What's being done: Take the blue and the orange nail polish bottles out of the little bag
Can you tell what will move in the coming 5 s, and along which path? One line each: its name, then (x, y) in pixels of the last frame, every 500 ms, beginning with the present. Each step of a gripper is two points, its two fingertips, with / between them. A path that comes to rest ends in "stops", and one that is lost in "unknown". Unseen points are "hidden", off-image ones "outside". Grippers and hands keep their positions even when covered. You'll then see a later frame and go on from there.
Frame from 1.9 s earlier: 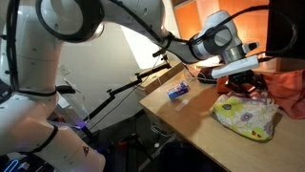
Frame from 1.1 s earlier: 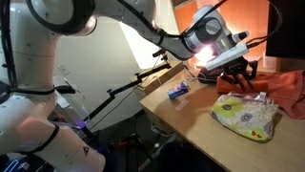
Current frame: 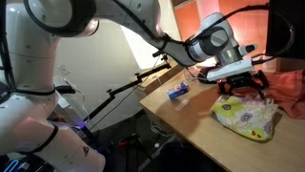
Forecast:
floral zipper bag: (244, 117) (244, 117) (245, 117) (245, 116) (242, 109) (240, 106) stops
gripper: (263, 98)/(236, 102) (262, 99)/(236, 102) (263, 95)/(237, 99) (260, 92)/(235, 96) (250, 84)/(228, 87) (248, 86)/(227, 87) (248, 90)/(229, 90) (244, 92)/(237, 92) (243, 91)/(241, 91) (249, 95)/(234, 94) (256, 93)/(232, 92)

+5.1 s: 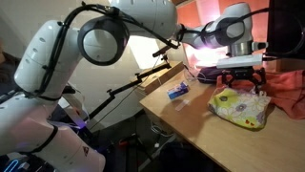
gripper: (256, 93)/(232, 92) (257, 93)/(233, 92) (256, 94)/(232, 93) (255, 94)/(230, 93) (253, 93)/(229, 93) (252, 93)/(228, 93) (245, 91)/(223, 91) (245, 91)/(223, 92) (245, 94)/(223, 94) (250, 92)/(227, 93) (251, 93)/(228, 93)

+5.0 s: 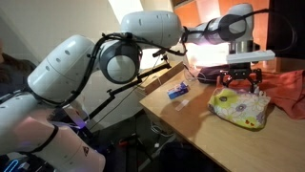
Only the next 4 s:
nail polish bottle with white cap: (242, 91) (242, 91) (242, 91) (244, 89) (246, 82) (243, 78) (239, 80) (234, 82) (234, 82)
gripper: (251, 93)/(228, 93) (246, 94)/(236, 95) (246, 94)/(238, 94) (248, 91)/(240, 92) (251, 81)/(243, 83) (244, 69)/(237, 72) (242, 67)/(229, 72) (251, 64)/(230, 70) (252, 64)/(230, 70)

